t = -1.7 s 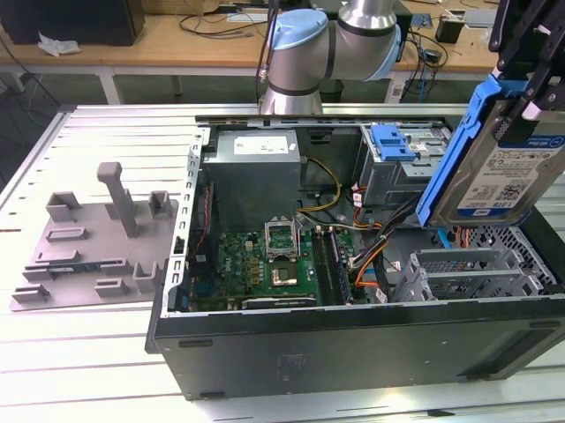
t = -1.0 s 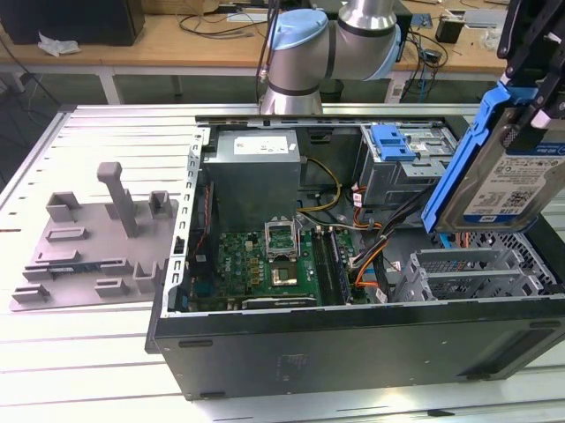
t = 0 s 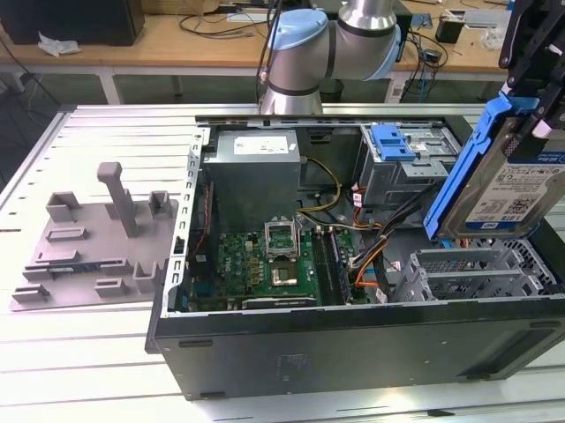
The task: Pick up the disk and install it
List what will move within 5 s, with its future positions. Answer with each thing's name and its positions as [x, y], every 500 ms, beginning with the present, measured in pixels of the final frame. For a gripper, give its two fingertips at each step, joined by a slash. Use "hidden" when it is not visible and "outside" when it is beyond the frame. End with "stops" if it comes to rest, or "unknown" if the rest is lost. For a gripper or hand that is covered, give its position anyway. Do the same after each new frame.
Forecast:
hard drive in blue caddy: [521, 172] [521, 176] [522, 178] [522, 180] [522, 182] [522, 183] stops
gripper: [501, 132]/[517, 153] [501, 136]/[517, 156] [501, 138]/[517, 159] [501, 141]/[518, 162] [501, 143]/[519, 165] [501, 145]/[518, 166] [500, 146]/[517, 167] stops

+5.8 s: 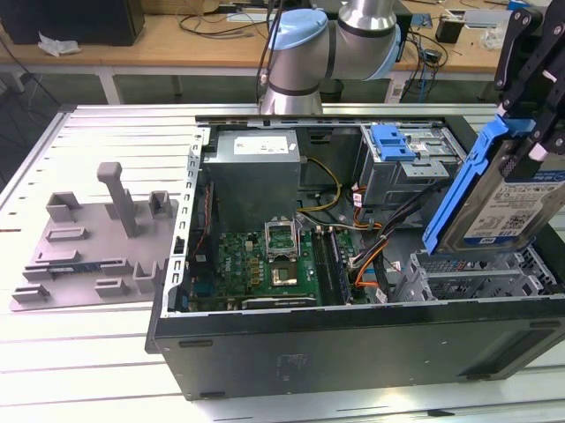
hard drive in blue caddy: [519, 189] [519, 192] [518, 194] [517, 196] [517, 198] [517, 199] [516, 201] [515, 203] [513, 205] [512, 207] [510, 209]
gripper: [497, 151]/[514, 173] [497, 154]/[514, 176] [497, 156]/[513, 178] [496, 158]/[512, 180] [496, 160]/[512, 181] [495, 162]/[511, 183] [494, 163]/[510, 185] [493, 166]/[508, 187] [492, 167]/[507, 189] [491, 169]/[506, 191] [489, 172]/[504, 194]

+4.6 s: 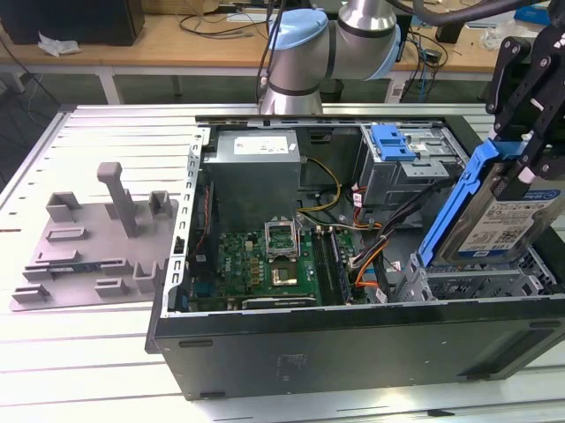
hard drive in blue caddy: [511, 208] [510, 210] [508, 212] [507, 215] [505, 217] [504, 220] [502, 222] [500, 225] [497, 228] [495, 232] [492, 235]
gripper: [490, 170]/[506, 192] [489, 172]/[504, 194] [488, 175]/[503, 196] [486, 178]/[501, 199] [485, 180]/[500, 202] [484, 183]/[498, 205] [482, 186]/[497, 208] [481, 189]/[495, 210] [479, 192]/[493, 214] [476, 197]/[490, 218] [474, 202]/[487, 223]

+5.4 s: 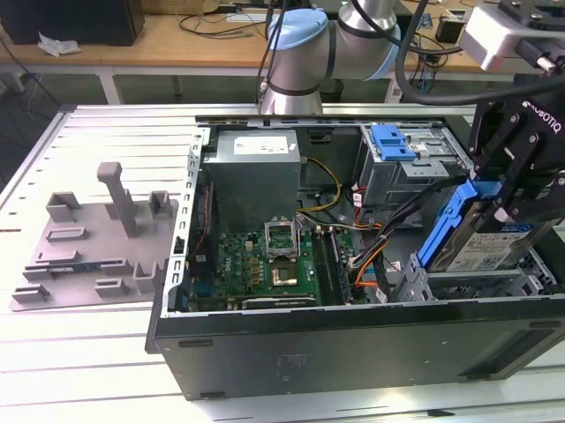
hard drive in blue caddy: [490, 238] [463, 273] [453, 287] stops
gripper: [472, 205]/[485, 226] [471, 206]/[485, 228] [470, 203]/[487, 230] [470, 203]/[487, 231] [470, 203]/[486, 231] [470, 203]/[486, 231] [473, 211]/[493, 236] [474, 212]/[495, 236] [473, 208]/[494, 229] [470, 202]/[491, 222] [463, 189]/[484, 207]

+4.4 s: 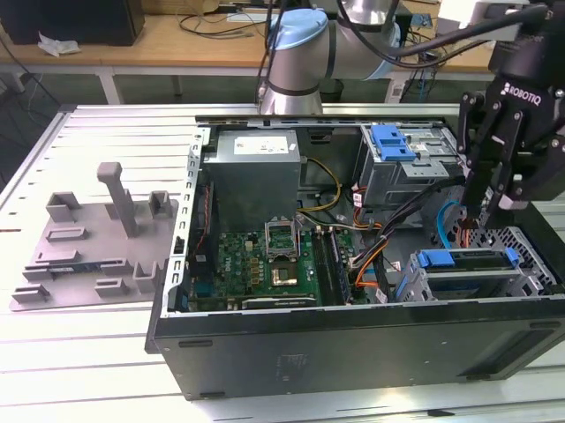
gripper: [471, 204]/[493, 225] [464, 191]/[484, 210] [461, 182]/[482, 199] [466, 176]/[487, 192] [477, 175]/[499, 191] [495, 177]/[516, 193] [493, 174]/[514, 190] [488, 166]/[508, 180] [488, 159]/[508, 171] [491, 155]/[512, 165] [497, 153]/[518, 162]

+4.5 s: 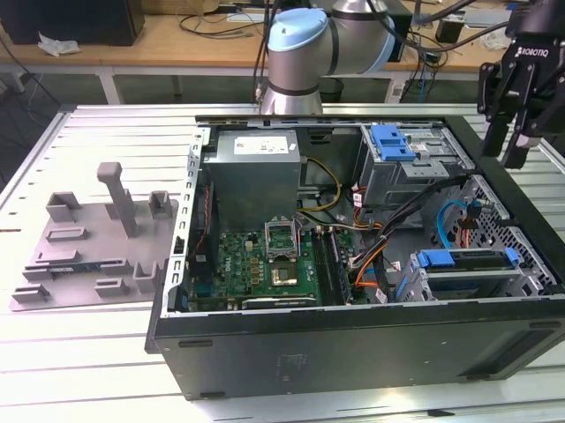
gripper: [491, 155]/[512, 165] [497, 153]/[518, 162] [494, 158]/[513, 166] [488, 161]/[504, 170] [485, 162]/[500, 170] [485, 162]/[500, 171] [483, 164]/[497, 172] [481, 166]/[494, 174] [484, 170]/[497, 178] [484, 178]/[497, 187] [485, 185]/[498, 194]

